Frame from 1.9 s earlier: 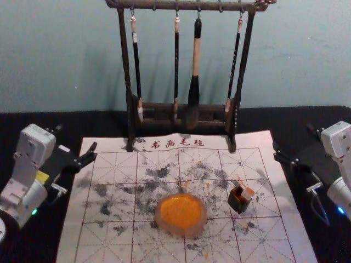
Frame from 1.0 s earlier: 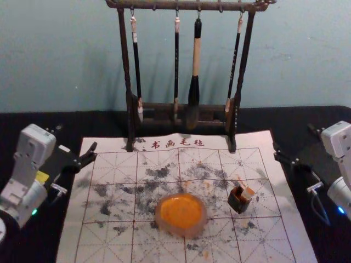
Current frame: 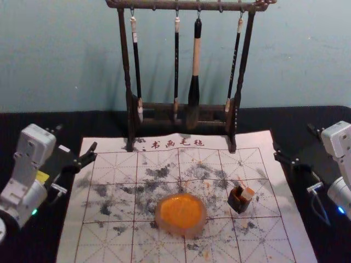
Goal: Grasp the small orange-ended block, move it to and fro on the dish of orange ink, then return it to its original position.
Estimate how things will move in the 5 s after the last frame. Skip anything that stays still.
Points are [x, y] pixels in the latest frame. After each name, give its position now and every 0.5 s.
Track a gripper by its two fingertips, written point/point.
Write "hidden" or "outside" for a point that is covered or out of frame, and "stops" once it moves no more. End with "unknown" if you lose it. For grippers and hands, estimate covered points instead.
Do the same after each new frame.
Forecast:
robot's right gripper: [276, 143]/[308, 125] [278, 138]/[310, 121] [279, 149]/[309, 130] [262, 186]/[286, 160] [250, 201]/[271, 174] [243, 202]/[263, 176] [240, 199]/[260, 175] [239, 200]/[259, 175] [239, 200]/[259, 175] [241, 197]/[256, 178] [247, 191]/[252, 184]

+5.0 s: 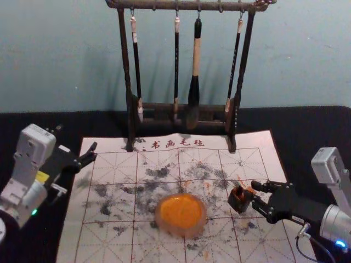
small orange-ended block: [245, 198] [245, 197] [246, 196] [246, 194] [248, 176] [228, 178] [210, 189] [199, 200] [190, 209] [185, 209] [186, 203]
robot's right gripper: [247, 191]/[252, 184] [249, 189]/[252, 186] [249, 189]/[251, 186] [248, 187]/[250, 184] [251, 170]/[254, 167] [230, 168]/[232, 164] [209, 184]/[211, 180] [198, 197]/[199, 193] [187, 204]/[189, 200] [181, 207]/[182, 203] [183, 197]/[184, 193]

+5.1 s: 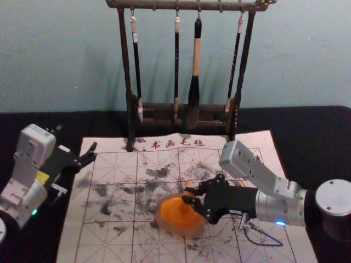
small orange-ended block: [186, 202] [190, 207] [193, 213] [185, 215] [184, 202] [195, 201] [194, 205] [190, 209] [186, 207] [191, 204] [195, 212]
robot's right gripper: [185, 196]/[186, 191] [195, 198]/[197, 194] [191, 207]/[193, 203] [181, 211]/[182, 207] [182, 197]/[183, 193] [194, 194]/[195, 190] [199, 204]/[200, 200] [189, 211]/[190, 206] [184, 203]/[185, 198] [190, 197]/[191, 193] [195, 207]/[197, 203]

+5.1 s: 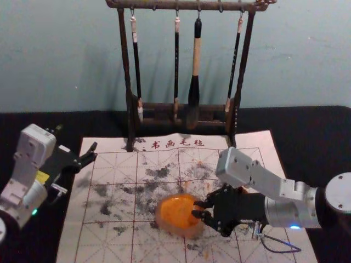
small orange-ended block: [195, 214] [187, 216] [186, 207] [193, 205] [203, 197] [213, 188] [223, 179] [245, 179] [248, 186] [246, 188] [245, 192]
robot's right gripper: [194, 210]/[195, 206] [183, 214]/[184, 209] [184, 200]/[185, 195] [192, 197]/[193, 193] [191, 204]/[192, 200] [194, 195]/[195, 191] [224, 173]/[226, 169] [247, 173]/[249, 169] [249, 180]/[251, 176] [247, 182]/[249, 179] [245, 187]/[247, 183]

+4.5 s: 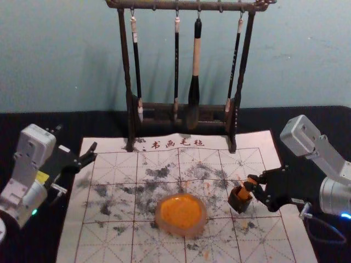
small orange-ended block: [246, 188] [245, 192] [243, 196] [243, 197] [243, 198] stops
robot's right gripper: [247, 182]/[249, 179] [245, 187]/[247, 183] [242, 190]/[244, 187] [242, 190]/[244, 187] [241, 191]/[244, 185] [236, 198]/[247, 178] [233, 203]/[250, 174] [235, 168]/[259, 141] [272, 150]/[305, 131] [277, 160]/[310, 142] [277, 160]/[310, 141]

